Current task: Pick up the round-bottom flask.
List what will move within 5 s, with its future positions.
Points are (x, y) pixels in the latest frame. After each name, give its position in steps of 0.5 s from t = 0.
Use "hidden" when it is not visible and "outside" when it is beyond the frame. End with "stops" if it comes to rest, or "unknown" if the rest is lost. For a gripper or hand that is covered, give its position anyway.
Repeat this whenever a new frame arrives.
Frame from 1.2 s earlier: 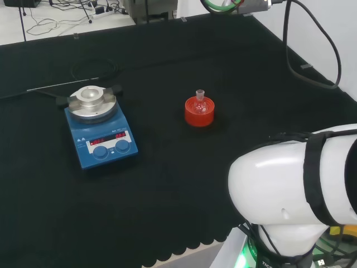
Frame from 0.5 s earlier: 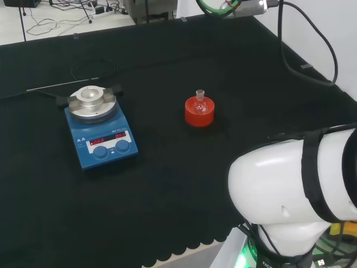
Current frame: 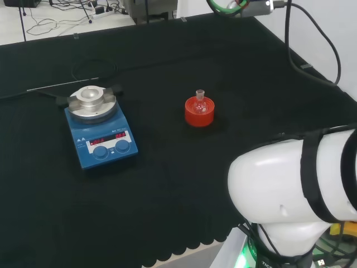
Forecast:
robot's hand: outside outside (219, 22) (215, 50) (209, 70) (202, 80) (203, 80) (204, 77) (197, 89) stops

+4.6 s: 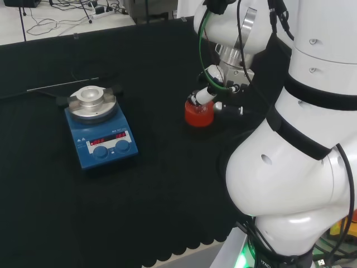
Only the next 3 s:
robot's hand: (195, 91) (197, 92) (198, 94) (197, 95) (196, 96) (200, 99) (200, 95)

